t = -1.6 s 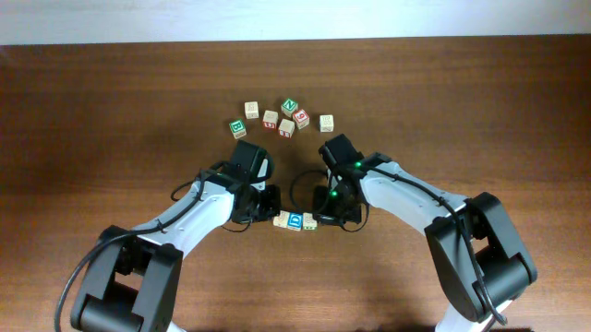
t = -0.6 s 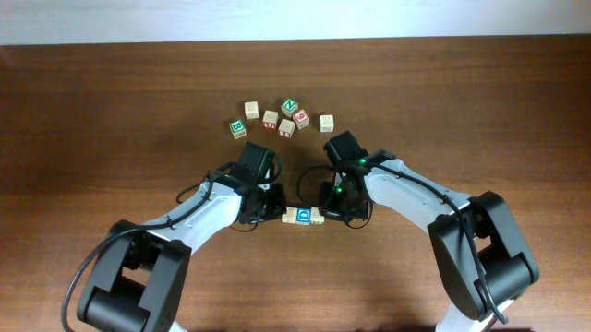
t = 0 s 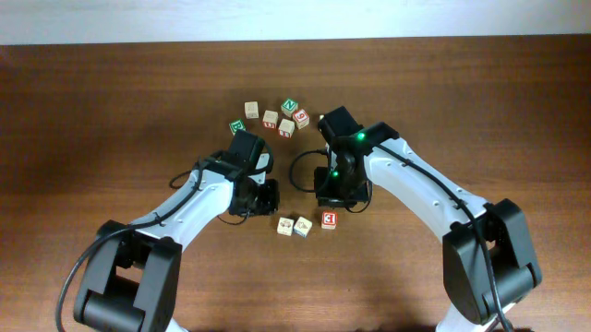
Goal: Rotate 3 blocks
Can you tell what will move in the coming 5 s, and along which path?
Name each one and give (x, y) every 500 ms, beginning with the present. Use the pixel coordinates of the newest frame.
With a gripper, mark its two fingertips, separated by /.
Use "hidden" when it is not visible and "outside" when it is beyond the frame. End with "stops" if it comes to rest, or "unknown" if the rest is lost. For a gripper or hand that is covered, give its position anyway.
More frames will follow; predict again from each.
red 3 wooden block: (329, 220) (329, 220) (329, 220) hidden hidden hidden (329, 220) (329, 220) (329, 220) (323, 221) (310, 223)
robot's left gripper: (268, 206)/(275, 205) (249, 182)/(255, 181) (250, 186)/(255, 185) (248, 183)/(256, 182) (217, 173)/(229, 168) stops
robot's right gripper: (320, 204)/(328, 204) (320, 205)/(328, 204) (298, 220)/(305, 221) (296, 227)/(303, 228) (298, 230)/(305, 230) (296, 228)/(305, 226) (314, 226)/(314, 226) (304, 219)/(304, 219) (333, 209)/(334, 209) (339, 213)/(339, 213) (315, 221)/(315, 221)

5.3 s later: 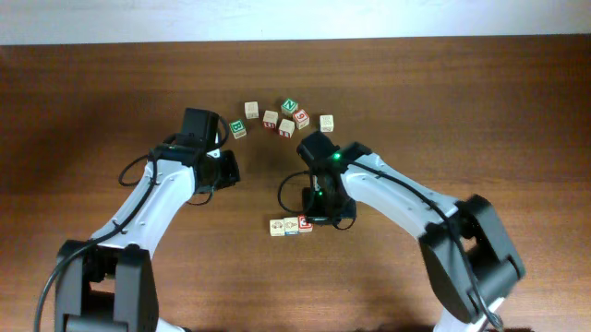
robot's left gripper: (220, 175)/(229, 172) (218, 178)/(225, 176) (230, 192)/(236, 190) (229, 191)/(237, 189) (229, 191)/(237, 188) (229, 190)/(237, 188) (229, 189)/(237, 186) (226, 185)/(238, 182) (231, 191)/(242, 188) (245, 199)/(245, 199) (244, 205)/(244, 205)
robot's right gripper: (316, 222)/(317, 222) (326, 188)/(326, 188) (297, 202)/(297, 202) (299, 211)/(299, 211) (299, 211)/(300, 211) (300, 212)/(300, 212) (325, 180)/(326, 180) (353, 197)/(357, 198) (341, 205)/(346, 206) (332, 212)/(336, 212) (332, 212)/(336, 213)

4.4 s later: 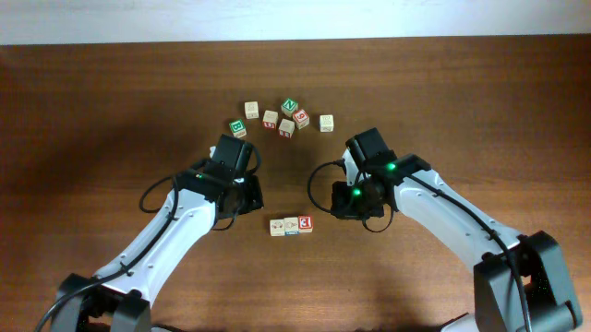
cream wooden picture block: (277, 228) (277, 228) (277, 228) (277, 228) (277, 228) (277, 228) (275, 230) (273, 237) (272, 243) stops
blue D wooden block: (291, 226) (291, 226) (291, 226) (291, 226) (291, 226) (292, 227) (289, 227) (289, 232) (290, 238) (290, 238) hidden
red 3 wooden block: (305, 223) (305, 223) (305, 223) (305, 223) (305, 224) (306, 225) (302, 224) (297, 222) (293, 221) (291, 221) hidden
robot's left gripper: (247, 198)/(247, 198) (244, 205)/(244, 205) (249, 211)/(249, 211) (261, 230)/(261, 230) (269, 227)/(269, 227) (270, 227)/(270, 227) (267, 227)/(267, 227) (263, 230)/(263, 230) (270, 223)/(270, 223) (196, 157)/(196, 157) (194, 157)/(194, 157)
robot's right gripper: (332, 211)/(336, 211) (332, 212)/(336, 212) (327, 206)/(330, 206) (322, 210)/(323, 210) (316, 212)/(318, 212) (314, 219)/(314, 219) (310, 220)/(310, 220) (304, 223)/(304, 223) (305, 216)/(308, 217) (282, 251)/(289, 250) (280, 237)/(284, 236)

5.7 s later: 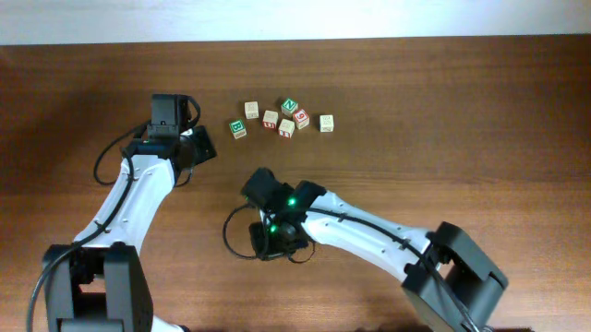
robot's left gripper: (196, 144)/(196, 144) (193, 143)/(193, 143) (193, 144)/(193, 144) (194, 146)/(194, 146) (194, 146)/(194, 146) (194, 146)/(194, 146) (196, 147)/(196, 147) (224, 157)/(224, 157) (221, 153)/(221, 153) (223, 155)/(223, 155) (226, 156)/(226, 156)
robot's right gripper: (261, 255)/(267, 253) (267, 237)/(272, 236) (254, 217)/(259, 216) (236, 222)/(245, 219) (240, 221)/(249, 218) (257, 220)/(264, 218) (273, 199)/(282, 198) (297, 188)/(301, 187) (293, 198)/(297, 197) (320, 189)/(324, 189) (335, 225)/(337, 224)

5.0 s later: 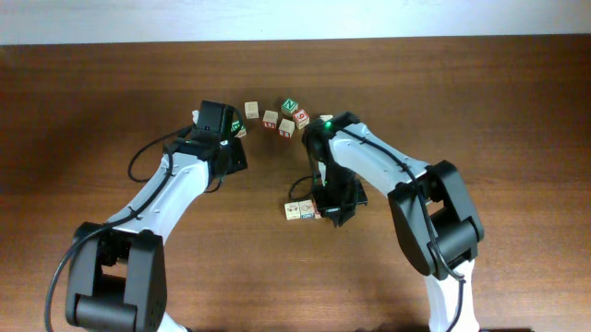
cream wooden picture block: (293, 211) (293, 211) (293, 211) (293, 211) (293, 211) (293, 211) (291, 211) (286, 210) stops
blue D wooden block: (307, 209) (307, 209) (307, 209) (307, 209) (307, 209) (307, 209) (305, 209) (299, 208) (292, 205) (287, 204) hidden
red 3 wooden block: (320, 209) (320, 207) (319, 206) (319, 206) (319, 206) (319, 206) (318, 206) (313, 204) (303, 200) (295, 197) hidden
robot's left gripper: (226, 156)/(226, 156) (226, 154)/(226, 154) (226, 157)/(227, 157) (266, 200)/(266, 200) (283, 208)/(283, 208) (285, 207)/(285, 207) (284, 207)/(284, 207) (279, 206)/(279, 206) (271, 208)/(271, 208) (276, 208)/(276, 208) (258, 188)/(258, 188)
robot's right gripper: (335, 225)/(337, 224) (321, 219)/(323, 219) (361, 167)/(365, 167) (338, 193)/(339, 193) (333, 197)/(334, 197) (331, 205)/(332, 205) (327, 204)/(327, 204) (322, 205)/(322, 205) (310, 199)/(310, 199) (285, 202)/(285, 202) (280, 202)/(280, 202)

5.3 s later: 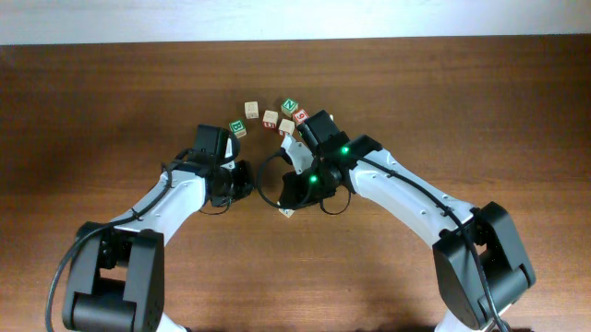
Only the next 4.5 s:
robot's left gripper: (250, 184)/(250, 184) (253, 185)/(253, 185) (254, 186)/(254, 186) (251, 186)/(251, 186) (178, 133)/(228, 123) (178, 137)/(228, 126) (178, 137)/(228, 126) (178, 137)/(228, 126) (178, 138)/(227, 127) (145, 185)/(200, 186)
robot's right gripper: (280, 203)/(280, 203) (316, 197)/(316, 197) (304, 205)/(304, 205) (301, 209)/(301, 209) (400, 203)/(442, 195) (420, 229)/(479, 217) (437, 197)/(494, 192) (412, 207)/(461, 200) stops

